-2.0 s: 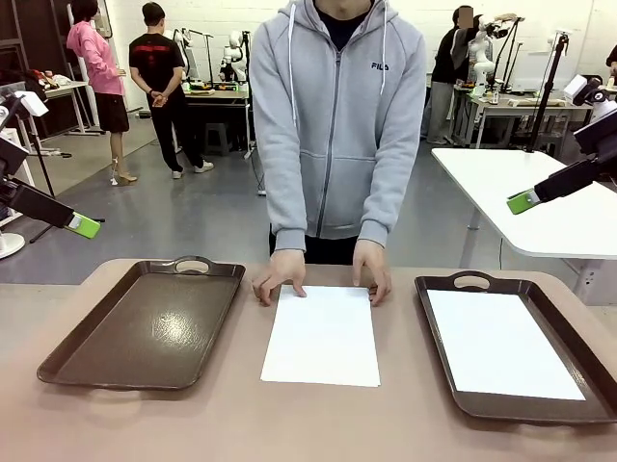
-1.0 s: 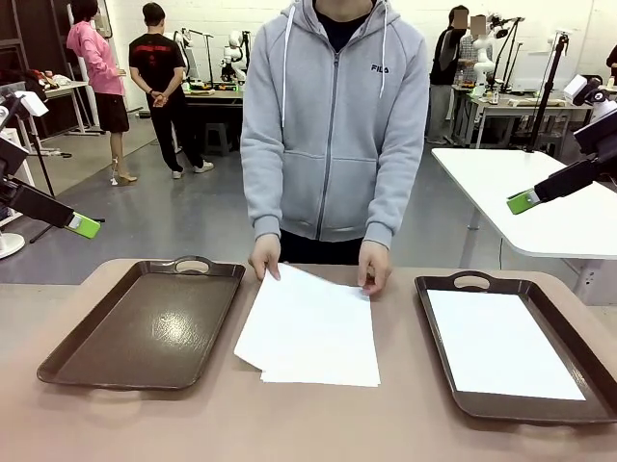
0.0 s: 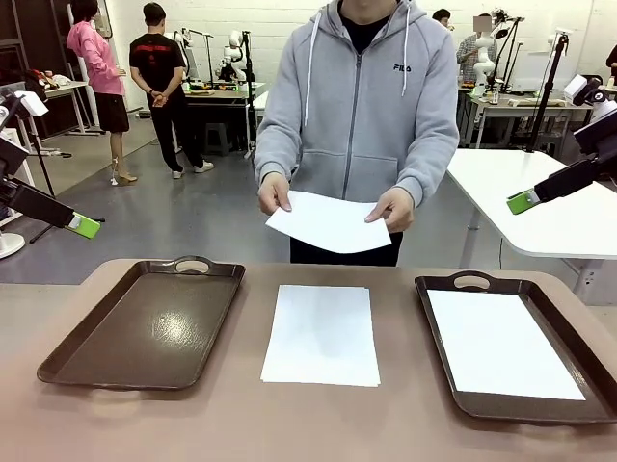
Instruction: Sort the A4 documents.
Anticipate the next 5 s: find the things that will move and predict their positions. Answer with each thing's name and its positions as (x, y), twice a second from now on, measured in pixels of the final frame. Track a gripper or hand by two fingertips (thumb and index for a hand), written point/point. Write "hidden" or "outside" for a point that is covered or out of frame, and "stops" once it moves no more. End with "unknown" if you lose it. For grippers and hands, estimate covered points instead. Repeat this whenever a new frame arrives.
white A4 sheet: (331, 223) (327, 218) (324, 212) (322, 207) (328, 217) (333, 223) (328, 227) (323, 225) (318, 222) stops
hand on the left: (289, 209)/(274, 214) (286, 207)/(271, 210) (282, 208)/(267, 211) (278, 209)/(262, 211) (282, 218)/(266, 221) (287, 220)/(272, 223) (283, 224)/(267, 227) (277, 224)/(262, 227) (272, 222)/(257, 227) stops
hand on the right: (366, 220)/(384, 225) (363, 215)/(381, 219) (407, 217)/(430, 226) (451, 220)/(480, 233) (481, 244)/(508, 265) (492, 255)/(518, 280) (487, 255)/(513, 281) (481, 253)/(507, 278) (477, 251)/(503, 275) stops
robot's right gripper: (520, 205)/(510, 207) (520, 205)/(510, 207) (520, 205)/(510, 207) (520, 205)/(510, 207) (520, 205)/(510, 207) (520, 205)/(510, 207) (520, 205)/(510, 207) (520, 205)/(510, 207) (513, 199)/(502, 198) (447, 219)/(435, 205) (408, 229)/(403, 200)

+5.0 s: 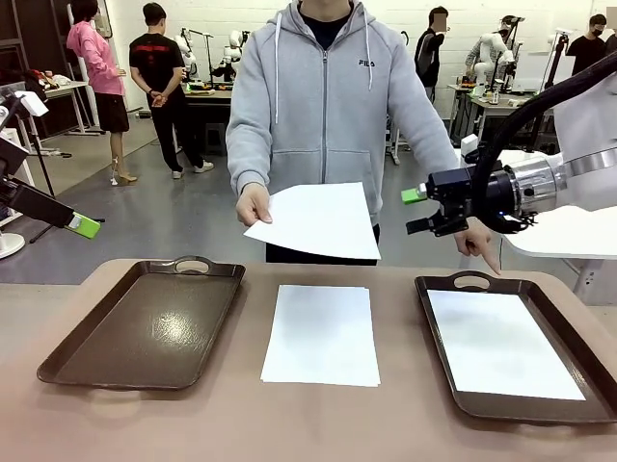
white A4 sheet: (316, 218) (316, 219) (320, 220) (322, 220) (321, 219) (318, 218) (318, 221) (317, 221) (318, 227) (337, 233) (336, 235)
hand on the left: (270, 220)/(254, 225) (270, 221)/(255, 226) (273, 222)/(258, 226) (274, 222)/(258, 226) (273, 221)/(257, 226) (271, 220)/(255, 225) (271, 222)/(255, 227) (273, 223)/(257, 228) (270, 222)/(263, 232) (267, 238)/(262, 246) (264, 253)/(259, 256)
robot's right gripper: (408, 229)/(403, 200) (386, 227)/(385, 193) (371, 234)/(367, 199) (359, 232)/(356, 196) (352, 233)/(349, 195) (343, 232)/(342, 203) (340, 225)/(339, 213) (343, 217)/(343, 217) stops

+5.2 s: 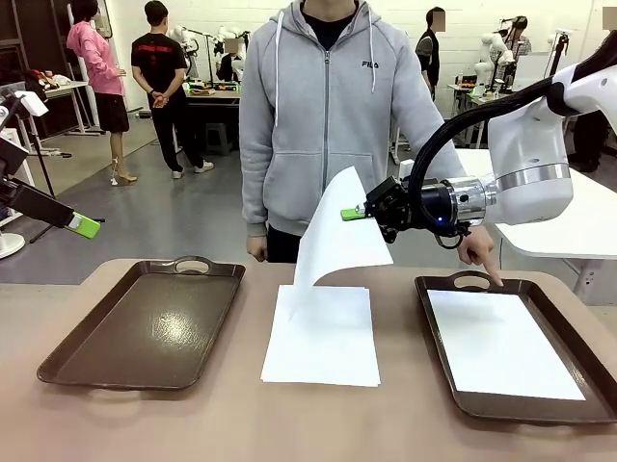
white A4 sheet: (334, 236) (334, 236) (354, 243) (404, 262) (454, 281) (485, 312) (497, 332) (501, 334) (498, 333) (498, 333) (500, 337)
hand on the right: (476, 260)/(501, 285) (477, 259)/(504, 284) (478, 257)/(505, 282) (479, 256)/(505, 280) (479, 254)/(504, 279) (478, 251)/(503, 272) (477, 248)/(500, 266) (448, 249)/(466, 260) (401, 251)/(412, 254) (380, 257)/(388, 256) (379, 262)/(387, 261)
robot's right gripper: (342, 217)/(342, 217) (342, 217)/(342, 217) (344, 215)/(344, 214) (409, 215)/(409, 215) (463, 255)/(463, 255) (503, 298)/(503, 297) (515, 317)/(515, 317) (516, 317)/(516, 317) (515, 326)/(515, 325) (519, 328)/(514, 324) (535, 334)/(515, 321)

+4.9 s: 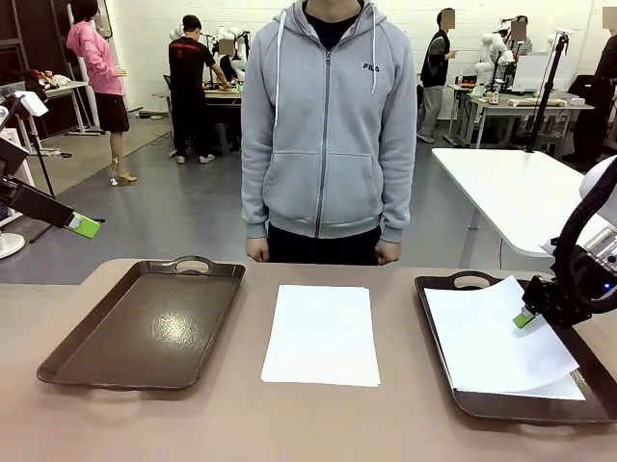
hand on the left: (266, 259)/(258, 260) (266, 259)/(258, 260) (266, 259)/(258, 260) (266, 260)/(258, 260) (267, 260)/(258, 260) (267, 260)/(259, 260) (268, 260)/(259, 260) (268, 260)/(259, 260) (268, 260)/(259, 260) (279, 269)/(262, 273) (292, 283)/(266, 293)
hand on the right: (379, 263)/(387, 262) (381, 261)/(389, 260) (381, 262)/(389, 261) (381, 263)/(389, 263) (381, 264)/(389, 264) (382, 264)/(389, 264) (382, 264)/(389, 264) (382, 264)/(389, 264) (382, 264)/(389, 264) (374, 269)/(383, 276) (362, 278)/(375, 293)
robot's right gripper: (531, 335)/(514, 323) (552, 330)/(520, 312) (557, 321)/(523, 303) (557, 322)/(523, 303) (557, 322)/(523, 304) (560, 309)/(526, 293) (547, 229)/(519, 225) (493, 201)/(491, 200) (480, 206)/(481, 205) stops

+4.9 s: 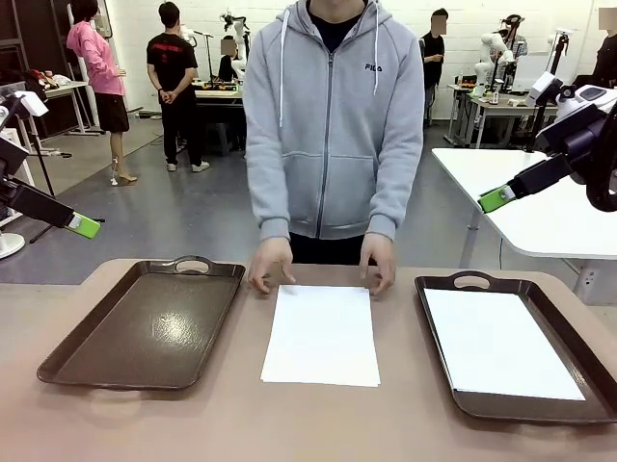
white A4 sheet: (320, 333) (316, 331) (310, 326) (308, 282) (334, 227) (335, 212) (333, 217) (331, 205) (331, 201) (331, 196) (331, 195)
hand on the left: (293, 281)/(266, 292) (290, 290)/(264, 296) (281, 281)/(268, 284) (281, 242)/(268, 244) (288, 206)/(276, 211) (292, 201)/(278, 205) (290, 201)/(277, 205) (290, 195)/(278, 200) (255, 211)/(239, 224) (220, 227)/(201, 247) (196, 238)/(174, 262)
hand on the right: (362, 277)/(375, 292) (361, 283)/(373, 298) (358, 279)/(365, 282) (360, 262)/(362, 280) (371, 205)/(383, 220) (373, 207)/(389, 213) (370, 213)/(387, 218) (372, 209)/(385, 218) (374, 206)/(381, 213) (377, 202)/(376, 209) (376, 201)/(376, 207)

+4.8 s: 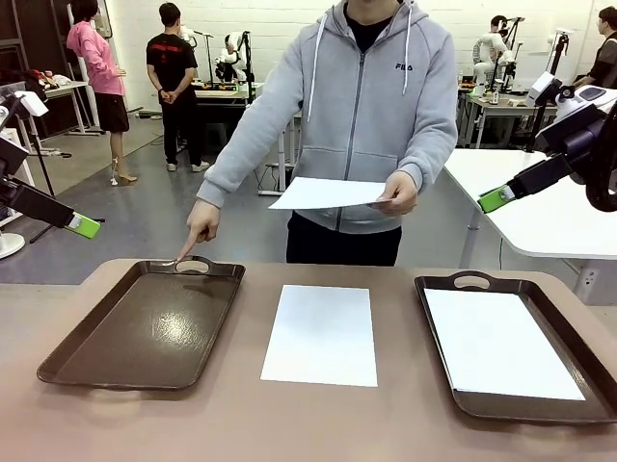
hand on the left: (200, 237)/(177, 261) (191, 240)/(170, 263) (183, 243)/(163, 265) stops
hand on the right: (378, 200)/(374, 207) (372, 201)/(380, 208) (367, 202)/(382, 208) (363, 201)/(380, 207) (362, 200)/(379, 206) stops
robot's left gripper: (95, 231)/(72, 218) (95, 231)/(72, 218) (95, 231)/(72, 218) (110, 227)/(89, 218) (166, 196)/(149, 209) (219, 171)/(211, 197) (249, 169)/(243, 198) (266, 168)/(266, 203) (277, 168)/(280, 206) (289, 173)/(291, 212) (296, 177)/(297, 203)

